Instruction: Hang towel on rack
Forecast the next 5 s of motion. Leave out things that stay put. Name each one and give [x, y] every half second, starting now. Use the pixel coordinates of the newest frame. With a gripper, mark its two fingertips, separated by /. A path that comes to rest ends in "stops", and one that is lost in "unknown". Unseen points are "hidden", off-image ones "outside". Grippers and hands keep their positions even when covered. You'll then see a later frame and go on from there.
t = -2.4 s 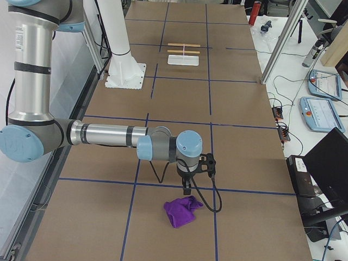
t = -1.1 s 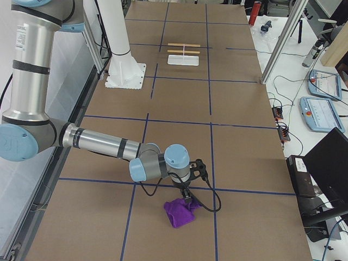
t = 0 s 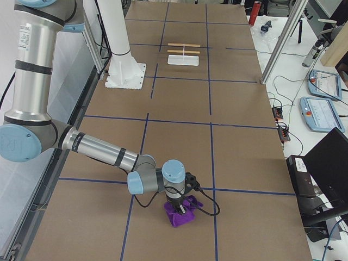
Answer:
purple towel: [182, 210] [198, 179] [214, 147] [211, 121] [207, 96] [203, 72] [196, 66] [191, 61] stops
left gripper: [183, 213]/[181, 211] [202, 179]/[199, 177] [220, 145]/[217, 144] [214, 117]/[212, 116] [209, 89]/[207, 88] [203, 64]/[201, 63] [195, 58]/[193, 58] [189, 54]/[187, 54] stops
right gripper: outside outside outside outside outside [197, 35]/[202, 35] [194, 42]/[200, 42] [192, 47]/[198, 47] [191, 48]/[195, 48] [190, 48]/[194, 48] [190, 47]/[192, 47]

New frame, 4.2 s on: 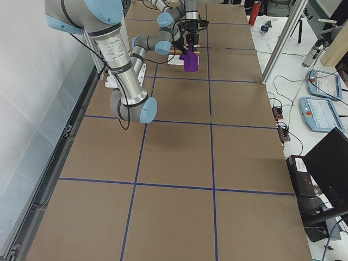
purple towel: [190, 59] [190, 59] [190, 58] [189, 57] [189, 54] [190, 51] stops
left gripper: [187, 53]/[185, 52] [187, 53]/[185, 51] [190, 58]/[186, 55] [194, 66]/[189, 62] [199, 75]/[192, 69] [204, 85]/[196, 77] [209, 94]/[199, 85] [209, 94]/[199, 85] [209, 94]/[199, 85] [210, 97]/[200, 88] [215, 107]/[204, 97]
right gripper: [190, 48]/[194, 48] [190, 47]/[193, 47] [190, 46]/[192, 46] [190, 44]/[192, 44] [190, 42]/[193, 42] [191, 39]/[193, 39] [191, 36]/[193, 36] [191, 37]/[194, 37] [191, 37]/[194, 37] [191, 37]/[196, 36] [193, 36]/[197, 34]

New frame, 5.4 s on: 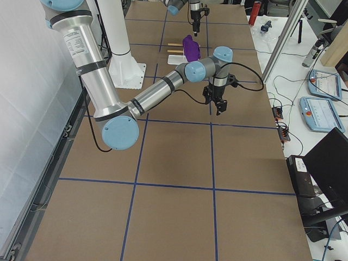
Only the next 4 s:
left gripper: [219, 115]/[207, 104] [215, 145]/[206, 138] [211, 176]/[205, 171] [209, 193]/[204, 189] [209, 193]/[204, 190] stops

